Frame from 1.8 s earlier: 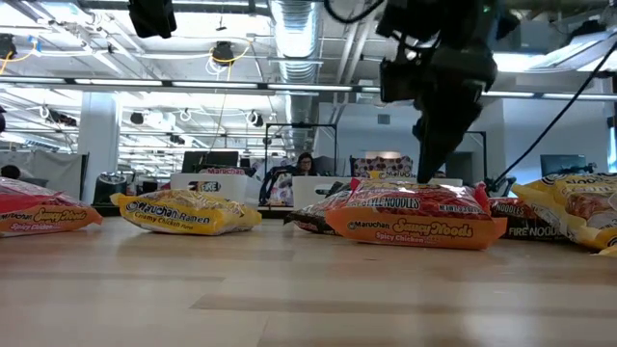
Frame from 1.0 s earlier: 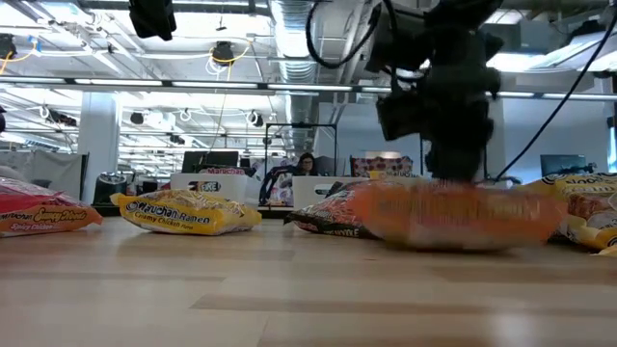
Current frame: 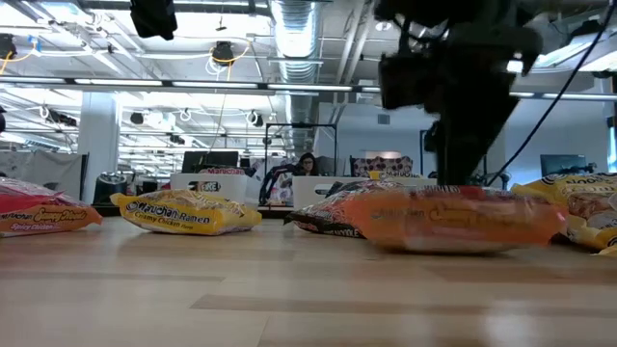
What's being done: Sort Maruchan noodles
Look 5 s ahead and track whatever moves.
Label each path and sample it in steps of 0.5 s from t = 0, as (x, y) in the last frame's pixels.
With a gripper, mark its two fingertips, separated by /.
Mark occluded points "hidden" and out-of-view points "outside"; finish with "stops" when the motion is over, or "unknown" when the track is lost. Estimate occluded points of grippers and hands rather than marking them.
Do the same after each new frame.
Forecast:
orange Saucy Noods packet: (455, 219) (431, 218) (426, 214) (393, 171) (354, 145) (332, 136) (332, 147) (331, 158) (334, 165) (336, 169) (334, 174)
robot's left gripper: (171, 37)/(167, 22) (172, 36)/(168, 21) (172, 36)/(168, 21) (172, 36)/(168, 21) (172, 36)/(168, 21) (181, 44)/(180, 32) (198, 46)/(200, 37) (199, 53)/(203, 48) stops
robot's right gripper: (458, 198)/(449, 210) (451, 240)/(451, 244) (432, 217)/(432, 217) (396, 156)/(396, 156) (358, 129)/(358, 129) (336, 126)/(336, 126) (336, 136)/(336, 136) (335, 147)/(335, 147) (336, 161)/(336, 161) (341, 164)/(341, 164) (342, 166)/(341, 163)

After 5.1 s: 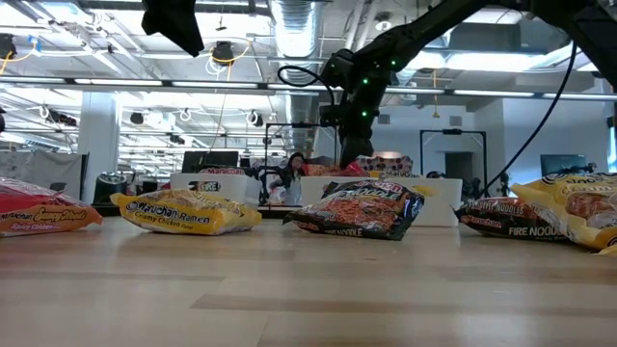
robot's left gripper: (199, 56)/(202, 51) (198, 56)/(202, 51) (198, 56)/(202, 51) (198, 54)/(202, 48) (180, 58)/(184, 49) (177, 58)/(179, 50) (172, 60)/(171, 52) stops
robot's right gripper: (342, 166)/(341, 162) (351, 172)/(352, 168) (350, 171)/(351, 170) (350, 151)/(351, 152) (381, 142)/(380, 149) (459, 143)/(460, 150) (553, 110)/(554, 115) outside outside outside outside

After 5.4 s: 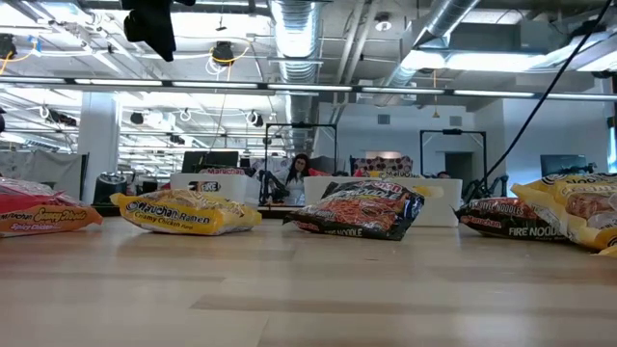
black Fire Noodle packet: hidden hidden hidden hidden (564, 97) (488, 99) (391, 95) (364, 82) (350, 71) (340, 61) (335, 55)
robot's left gripper: (172, 60)/(173, 51) (172, 60)/(173, 51) (172, 60)/(173, 52) (173, 60)/(172, 51) (192, 60)/(192, 42) (237, 66)/(237, 36) (282, 74)/(284, 43) (300, 62)/(302, 30) (296, 64)/(299, 32) (295, 61)/(298, 28) (289, 50)/(290, 14)
robot's right gripper: outside outside outside outside outside (474, 72)/(475, 72) (386, 70)/(386, 70) (361, 56)/(361, 56) (353, 44)/(353, 45) (341, 34)/(341, 34) (331, 30)/(331, 30)

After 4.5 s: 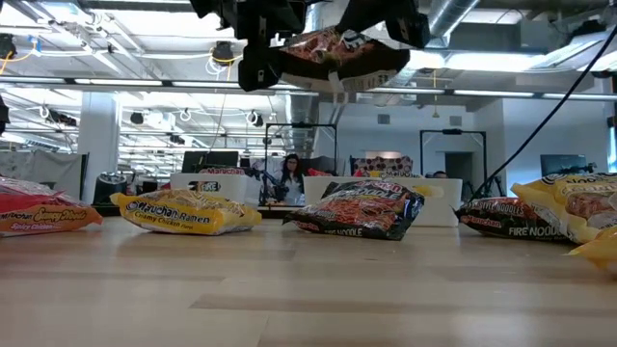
black Fire Noodle packet: (340, 61) (335, 55) (333, 30) (317, 36) (295, 63) (273, 88) (252, 109) (237, 146) (232, 160) (237, 168) (228, 179)
robot's left gripper: (295, 61)/(298, 28) (289, 50)/(290, 14) (289, 41)/(287, 20) (287, 32)/(287, 32) (281, 57)/(281, 57) (245, 60)/(245, 60) (240, 92)/(240, 92) (222, 128)/(222, 128) (214, 157)/(214, 157) (217, 175)/(217, 175) (208, 182)/(215, 175)
robot's right gripper: (341, 34)/(341, 34) (331, 30)/(331, 30) (318, 11)/(318, 11) (316, 8)/(320, 17) outside/(341, 4) outside/(366, 6) (370, 24)/(373, 30) (377, 35)/(380, 40) stops

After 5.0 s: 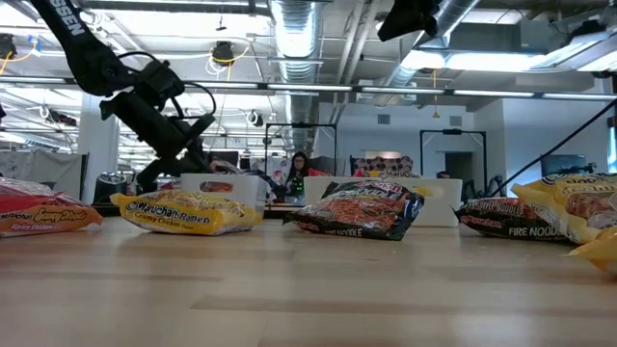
black Fire Noodle packet: (228, 179) (231, 169) (224, 185) (223, 188) (223, 188) (223, 188) (223, 188) (222, 191) stops
robot's left gripper: (208, 182)/(215, 175) (223, 157)/(230, 146) (206, 174)/(215, 164) (220, 140)/(227, 131) (239, 101)/(245, 92) (228, 130)/(230, 125) (233, 169)/(234, 167) (229, 196)/(229, 196) (227, 200)/(227, 200) (225, 192)/(225, 192) (235, 161)/(235, 161)

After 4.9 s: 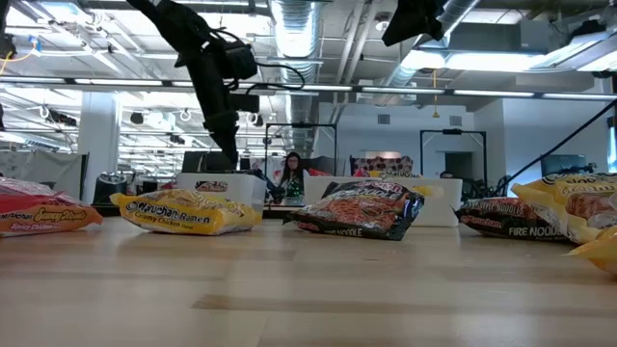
robot's left gripper: (235, 162)/(235, 162) (231, 165)/(231, 165) (220, 196)/(220, 196) (216, 217)/(216, 217) (221, 213)/(221, 213) (224, 208)/(224, 208) (220, 185)/(220, 185) (211, 119)/(211, 119) (192, 74)/(193, 71) (112, 56)/(114, 31) (96, 34)/outside
robot's right gripper: (382, 40)/(385, 45) (382, 40)/(385, 45) (382, 40)/(385, 45) (381, 40)/(385, 45) (381, 40)/(385, 45) (381, 40)/(385, 45) (382, 40)/(385, 45) (391, 46)/(395, 54) (389, 34)/(395, 49) (387, 10)/(392, 32) outside/(396, 10)

